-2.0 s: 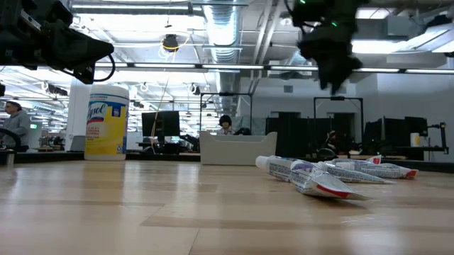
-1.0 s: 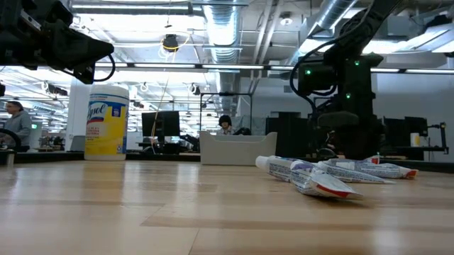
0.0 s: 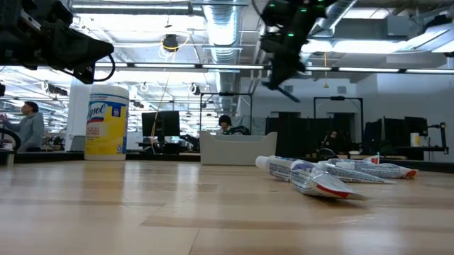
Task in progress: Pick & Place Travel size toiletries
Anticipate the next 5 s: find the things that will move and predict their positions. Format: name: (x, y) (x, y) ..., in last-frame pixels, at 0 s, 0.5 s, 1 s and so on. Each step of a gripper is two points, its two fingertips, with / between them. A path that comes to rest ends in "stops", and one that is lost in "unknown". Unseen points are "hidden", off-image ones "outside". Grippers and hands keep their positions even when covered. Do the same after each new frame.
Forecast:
blue disposable razor: (283, 91) (253, 113) (223, 135) hidden hidden hidden hidden hidden hidden hidden hidden
blue disposable razor: hidden hidden hidden hidden hidden hidden hidden hidden (452, 177) (369, 137) (277, 85)
robot's right gripper: (270, 88)/(271, 88) (219, 108)/(220, 108) (219, 135)/(219, 135) (222, 137)/(224, 137) (273, 89)/(277, 95) (384, 106)/(393, 110) outside outside outside (350, 136)/(350, 136) (266, 64)/(267, 64)

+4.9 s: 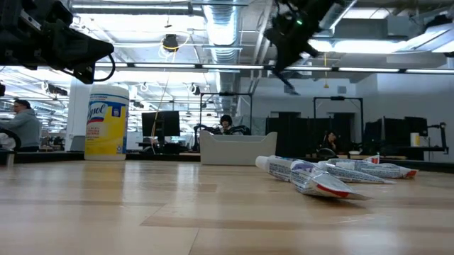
blue disposable razor: (284, 81) (248, 102) (243, 130) (240, 135) hidden hidden hidden hidden hidden hidden hidden
robot's right gripper: (274, 72)/(275, 72) (240, 94)/(241, 94) (234, 122)/(234, 122) (232, 131)/(234, 130) (227, 101)/(234, 103) (284, 43)/(289, 51) (408, 67)/(409, 74) outside outside outside outside

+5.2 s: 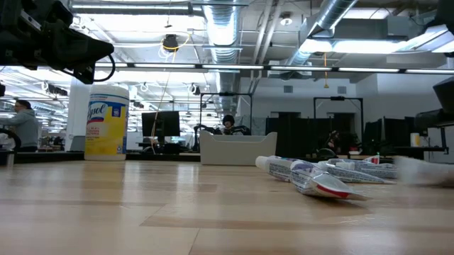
white Crest toothpaste tube: (434, 172) (421, 171) (421, 171) (420, 171) (416, 170) (419, 111) hidden hidden hidden hidden hidden
white-capped toothpaste tube: (350, 174) (350, 174) (350, 174) (350, 174) (348, 173) (340, 171) stops
robot's right gripper: outside outside outside outside outside outside/(449, 127) outside outside outside outside (427, 34)/(412, 61)

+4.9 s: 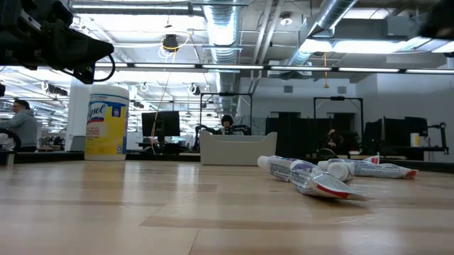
red-ended toothpaste tube: (350, 164) (350, 164) (350, 164) (350, 164) (351, 164) (305, 93) hidden hidden hidden hidden hidden
robot's right gripper: outside (330, 103)/(337, 110) (324, 158)/(332, 156) (320, 174)/(325, 169) (319, 171)/(320, 171) (278, 89)/(279, 90) outside outside outside outside outside

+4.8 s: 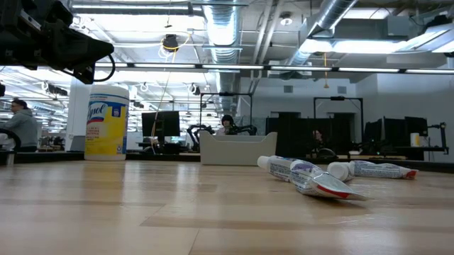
red-ended toothpaste tube: (379, 170) (379, 170) (379, 170) (379, 170) (379, 170) (382, 169) (399, 168) (433, 165) stops
robot's right gripper: outside outside outside (345, 126)/(341, 126) (334, 166)/(330, 164) (340, 180)/(337, 177) (322, 147)/(322, 147) (338, 99)/(339, 99) (384, 127)/(399, 122) (405, 156)/(423, 149) (410, 165)/(426, 160)

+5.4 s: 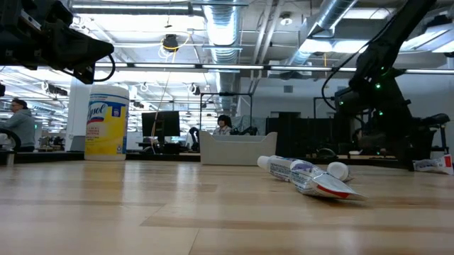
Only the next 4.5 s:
red-ended toothpaste tube: (433, 165) (431, 165) (398, 161) (358, 144) (301, 88) hidden hidden hidden hidden hidden
robot's right gripper: (417, 175)/(431, 170) (409, 174)/(415, 171) (401, 170)/(403, 169) (335, 153)/(338, 153) (272, 54)/(273, 56) outside outside outside outside outside

